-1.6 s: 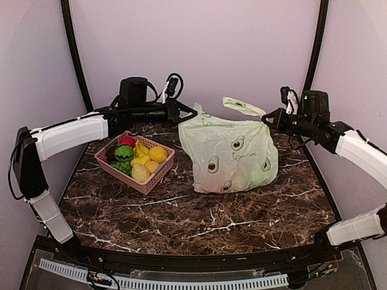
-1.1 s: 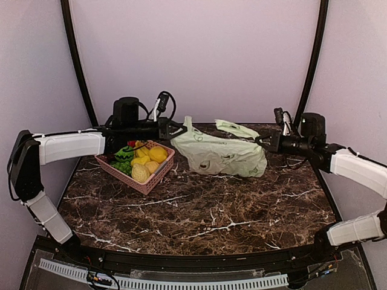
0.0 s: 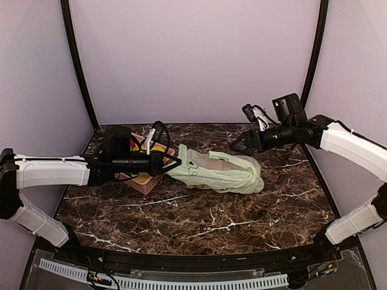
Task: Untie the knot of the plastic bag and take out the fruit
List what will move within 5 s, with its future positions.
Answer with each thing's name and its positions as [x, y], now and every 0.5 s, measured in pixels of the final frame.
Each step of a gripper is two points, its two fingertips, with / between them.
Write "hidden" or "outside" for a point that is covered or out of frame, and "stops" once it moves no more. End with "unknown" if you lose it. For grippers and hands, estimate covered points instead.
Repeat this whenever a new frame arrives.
light green plastic bag: [219, 172] [219, 173] [215, 174] [210, 177] stops
robot's left gripper: [180, 162]/[181, 162] [179, 165]/[179, 165] [167, 173]/[167, 173] [157, 180]/[159, 180] [147, 157]/[158, 158] [163, 156]/[179, 158] [168, 164]/[179, 166] [174, 167]/[174, 167] [165, 147]/[165, 147] [169, 144]/[169, 145] [169, 144]/[169, 144]
robot's right gripper: [230, 148]/[244, 144] [214, 165]/[227, 159] [233, 146]/[233, 146] [248, 169]/[248, 169] [246, 179]/[246, 179] [246, 180]/[246, 180] [246, 181]/[246, 181] [249, 179]/[249, 179] [256, 174]/[266, 173] [238, 143]/[252, 139] [210, 187]/[221, 175]

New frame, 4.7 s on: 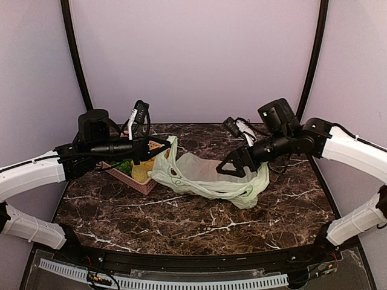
light green plastic bag: [210, 179] [210, 179] [210, 179] [215, 166] [217, 159] [216, 161] [215, 162] [215, 164] stops
robot's left gripper: [169, 144]/[169, 144] [169, 144]/[169, 145] [169, 145]/[170, 145] [165, 142]/[165, 142] [158, 149]/[159, 149] [160, 117]/[173, 120] [175, 130]/[192, 136] [182, 141]/[194, 146] [189, 144]/[189, 144] [187, 140]/[187, 140] [186, 143]/[186, 143]
robot's right gripper: [218, 170]/[230, 161] [208, 190]/[218, 179] [210, 187]/[216, 180] [225, 140]/[226, 140] [231, 120]/[231, 120] [222, 126]/[223, 126] [220, 127]/[221, 127] [220, 128]/[220, 128] [218, 130]/[220, 129] [211, 138]/[226, 129] [198, 155]/[210, 149]

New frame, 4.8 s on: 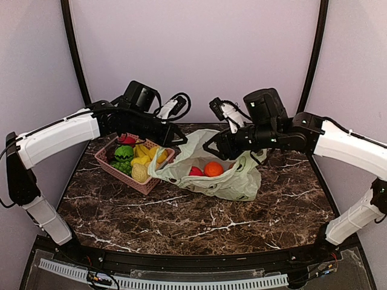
light green plastic bag: [215, 167] [211, 165] [214, 166] [219, 168] [220, 170] [223, 171] [223, 164] [222, 152] [219, 143] [217, 165] [216, 170]
orange: [213, 170] [212, 171] [214, 172] [216, 174] [215, 175] [216, 175] [216, 175] [216, 171] [217, 155] stops
red fruit: [195, 174] hidden hidden hidden [203, 183] [204, 182] [204, 180] [204, 173] [200, 154] [200, 158] [200, 159]
green-yellow mango: hidden hidden hidden hidden [230, 181] [230, 181] [230, 181] [229, 179] [225, 167] [225, 167] hidden
green apple: hidden hidden hidden [249, 180] [249, 182] [249, 183] [249, 182] [247, 176] [244, 161] [249, 165] hidden
brown oval fruit: [236, 168] [235, 167] [236, 168] [238, 169] [238, 169] [238, 169] [238, 168] [237, 163] [234, 149] [235, 157] hidden
robot's left gripper: [186, 141]/[187, 141] [179, 135]/[180, 135] [154, 134]/[154, 134] [161, 136]/[161, 136] [174, 142]/[174, 142] [173, 143]/[174, 143] [175, 145]/[175, 145] [179, 122]/[179, 122] [179, 145]/[179, 145] [176, 158]/[176, 159] [178, 153]/[178, 153]
robot's right gripper: [204, 147]/[214, 141] [204, 170]/[223, 160] [246, 186]/[270, 179] [236, 178]/[258, 172] [201, 169]/[222, 161] [202, 145]/[221, 132] [208, 165]/[226, 144] [240, 103]/[240, 103] [241, 122]/[241, 122] [238, 142]/[253, 133] [225, 144]/[241, 130]

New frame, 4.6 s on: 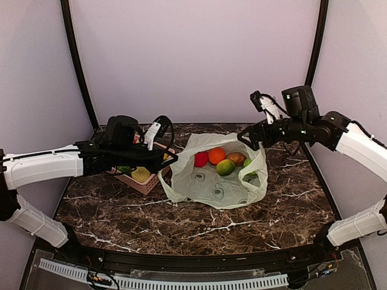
light green plastic bag: [216, 171] [216, 170] [217, 169] [219, 169] [222, 168] [221, 165] [221, 164] [220, 166] [219, 167] [222, 177] [224, 181]
round yellow fruit: hidden hidden hidden hidden hidden hidden hidden hidden [220, 183] [225, 161] [213, 142]
robot's left gripper: [177, 158]/[177, 158] [178, 152]/[178, 152] [178, 149]/[178, 149] [181, 153]/[182, 153] [183, 156]/[183, 156] [184, 160]/[184, 160] [184, 161]/[184, 161] [183, 161]/[184, 161] [183, 159]/[183, 159] [167, 147]/[183, 151] [180, 138]/[188, 137]
robot's right gripper: [238, 138]/[256, 128] [214, 155]/[229, 140] [200, 192]/[212, 178] [214, 183]/[230, 174] [215, 171]/[236, 164] [213, 169]/[235, 163] [219, 169]/[233, 165] [222, 166]/[236, 162] [213, 185]/[225, 178] [222, 170]/[232, 163] [206, 142]/[215, 132]

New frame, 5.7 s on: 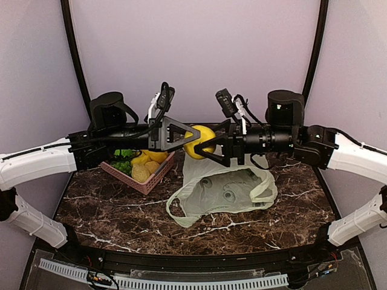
round yellow fruit: [200, 142] [200, 141] [199, 144] [157, 133] [127, 128] [121, 133] [123, 137] stops
robot's left gripper: [197, 139]/[199, 135] [199, 139]/[200, 136] [199, 140]/[200, 138] [145, 117]/[152, 114] [119, 125]/[128, 124] [117, 133]/[127, 133] [116, 133]/[129, 133] [114, 134]/[131, 133] [105, 120]/[125, 118] [141, 150]/[158, 155] [168, 181]/[187, 195]
robot's right gripper: [195, 150]/[200, 138] [195, 150]/[200, 136] [195, 149]/[205, 131] [221, 136]/[236, 121] [224, 135]/[240, 122] [226, 135]/[241, 123] [225, 138]/[241, 126] [225, 139]/[241, 127] [225, 140]/[240, 129] [226, 151]/[243, 141] [227, 154]/[245, 144]

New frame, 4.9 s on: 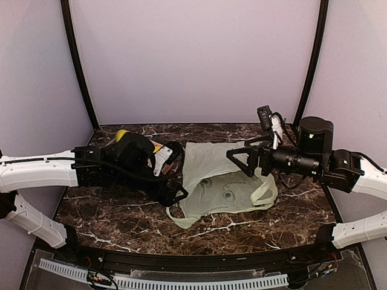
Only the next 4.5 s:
light green plastic bag: [224, 181] [224, 181] [224, 181] [224, 179] [224, 178] [224, 178] [228, 183] [232, 189] [235, 193] [235, 193]
robot's left gripper: [168, 181]/[187, 195] [171, 184]/[187, 196] [185, 189]/[185, 190] [186, 187]/[186, 188] [187, 184]/[187, 184] [189, 185]/[189, 185] [243, 196]/[243, 196] [249, 191]/[267, 213] [174, 178]/[196, 185] [180, 193]/[199, 198]
robot's right gripper: [227, 154]/[245, 144] [227, 157]/[244, 147] [222, 168]/[238, 158] [211, 199]/[222, 188] [213, 216]/[223, 207] [221, 195]/[233, 192] [216, 190]/[234, 190] [208, 198]/[225, 196] [203, 203]/[220, 201] [201, 205]/[217, 202]

